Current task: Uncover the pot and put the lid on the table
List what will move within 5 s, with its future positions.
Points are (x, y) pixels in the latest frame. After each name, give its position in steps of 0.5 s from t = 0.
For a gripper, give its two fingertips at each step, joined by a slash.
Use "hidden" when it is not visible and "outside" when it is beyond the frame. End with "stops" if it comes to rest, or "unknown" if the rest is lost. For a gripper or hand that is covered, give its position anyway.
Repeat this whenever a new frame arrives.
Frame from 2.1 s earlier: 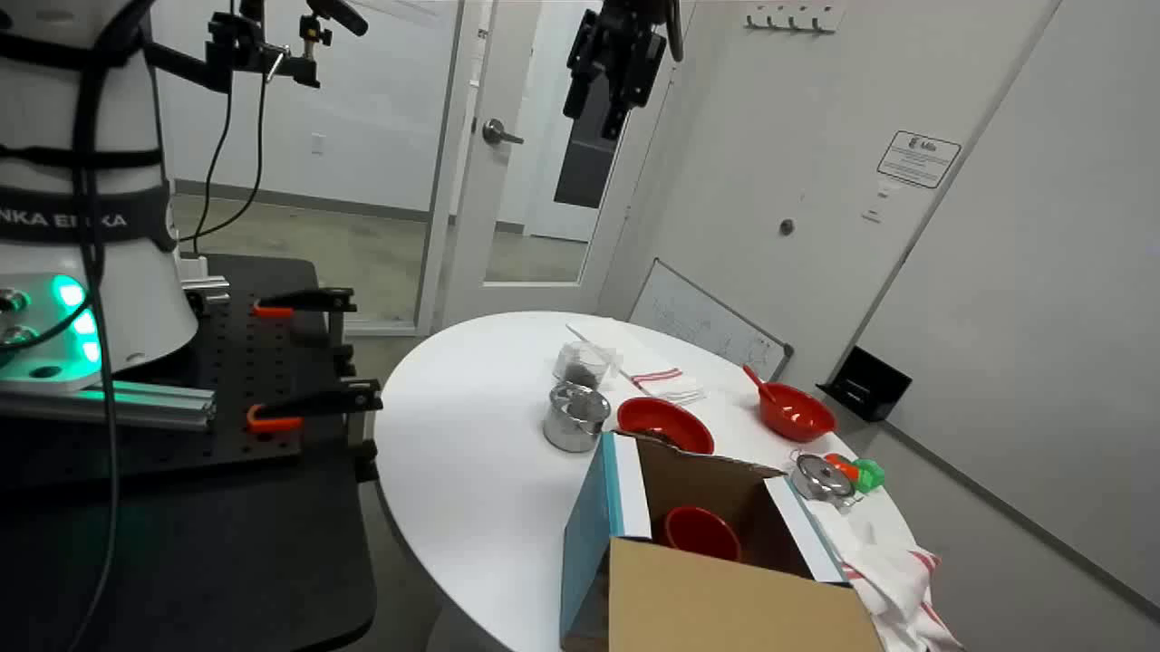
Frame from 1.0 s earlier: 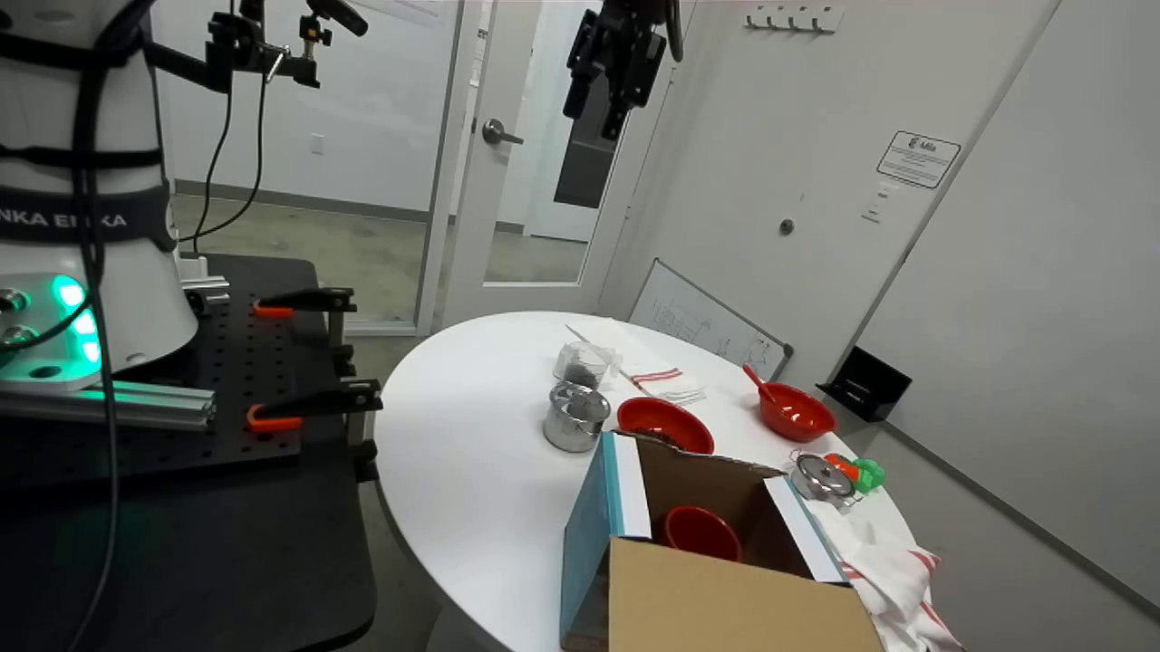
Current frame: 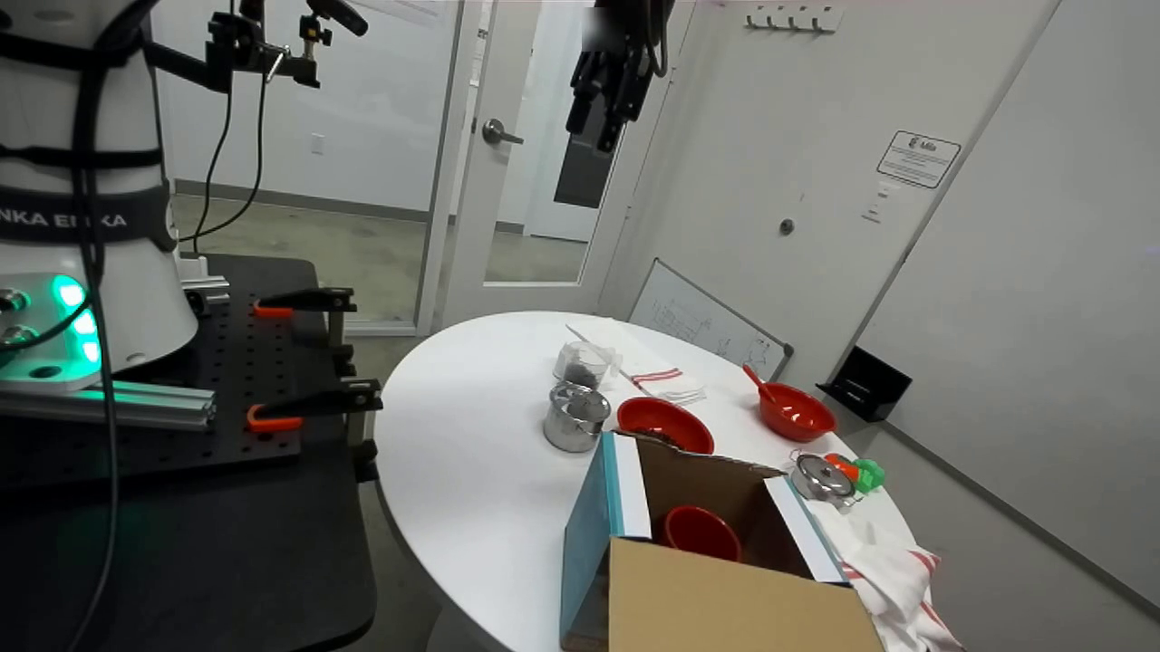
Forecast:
gripper: (603, 157)/(577, 136) (607, 212)/(585, 192) (618, 259)/(598, 237) (618, 265)/(598, 243) (604, 276)/(578, 257) (602, 321)/(579, 301) (610, 368)/(585, 344) (617, 381)/(594, 355) (607, 388)/(586, 359) (594, 394)/(577, 363) (585, 406)/(574, 374)

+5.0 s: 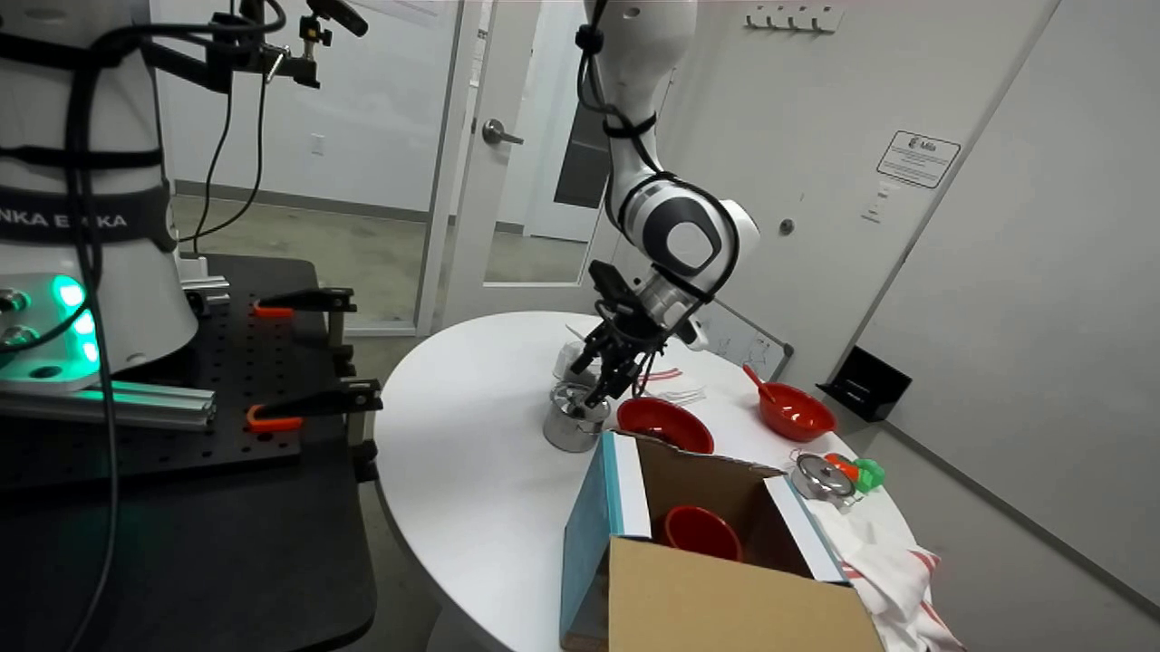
gripper: (585, 406)/(574, 374) (580, 410)/(572, 380) (605, 409)/(595, 379) (610, 405)/(599, 375) (606, 408)/(594, 378) (603, 407)/(590, 377) (595, 407)/(583, 376) (585, 410)/(574, 379) (578, 408)/(573, 391) (576, 400)/(576, 400) (586, 393)/(586, 392)

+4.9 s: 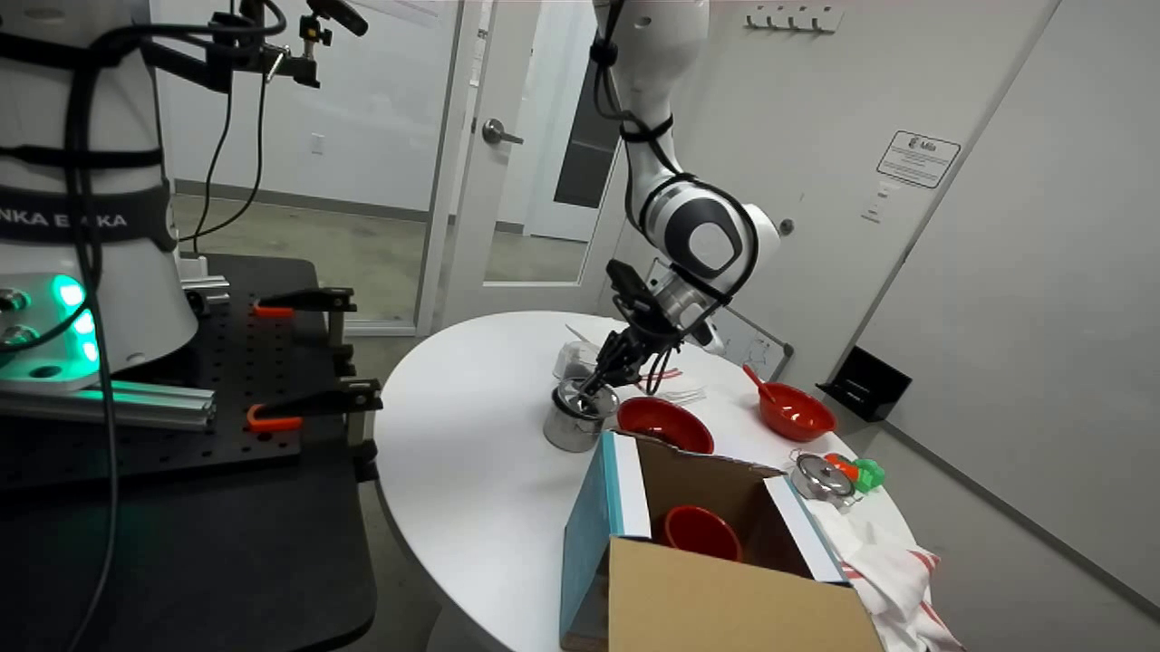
round silver lid: (587, 397) (592, 356) (585, 324) (575, 320) (566, 324) (560, 321) (550, 329) (539, 346) (532, 359) (529, 369) (532, 378)
gripper: (584, 396)/(584, 395) (590, 354)/(590, 354) (586, 310)/(585, 310) (570, 324)/(570, 323) (561, 321)/(560, 320) (559, 319)/(559, 319) (543, 322)/(543, 321) (533, 344)/(533, 344) (526, 355)/(526, 354) (522, 367)/(522, 367) (530, 378)/(530, 377)

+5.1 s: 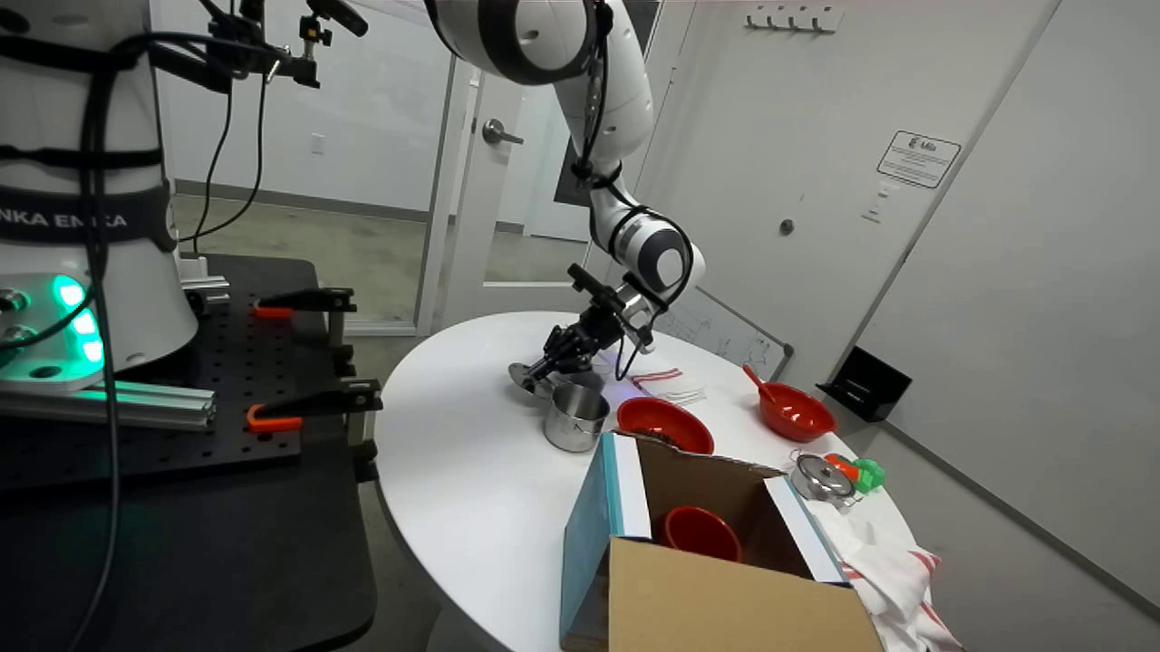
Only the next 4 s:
round silver lid: (533, 379) (548, 388) (553, 388) (554, 389) (552, 396) stops
gripper: (532, 379)/(531, 379) (548, 384)/(547, 384) (554, 384)/(554, 384) (558, 383)/(557, 383) (554, 397)/(554, 396) (559, 399)/(548, 390) (578, 398)/(550, 375) (600, 388)/(568, 364) (616, 385)/(584, 363)

